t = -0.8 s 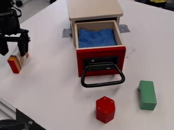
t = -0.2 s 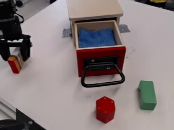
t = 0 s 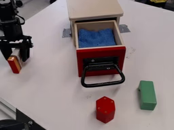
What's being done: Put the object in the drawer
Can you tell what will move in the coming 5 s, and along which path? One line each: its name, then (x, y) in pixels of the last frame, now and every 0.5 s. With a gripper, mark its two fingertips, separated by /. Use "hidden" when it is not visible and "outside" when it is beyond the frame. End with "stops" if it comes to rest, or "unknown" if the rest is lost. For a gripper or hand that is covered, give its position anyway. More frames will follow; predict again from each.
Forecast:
red and orange box: (18, 59) (17, 53) (15, 30) (15, 6) (44, 6) (72, 15) (86, 21) (96, 27) (99, 33) (98, 32) (99, 34)
black robot gripper: (8, 60)/(24, 61) (12, 53)/(24, 55) (10, 30)/(21, 33) (9, 5)/(21, 5) (40, 5)/(52, 7) (69, 15)/(79, 18) (83, 22)/(92, 25) (93, 28)/(102, 30) (96, 33)/(105, 36) (94, 33)/(103, 35) (91, 30)/(105, 33)

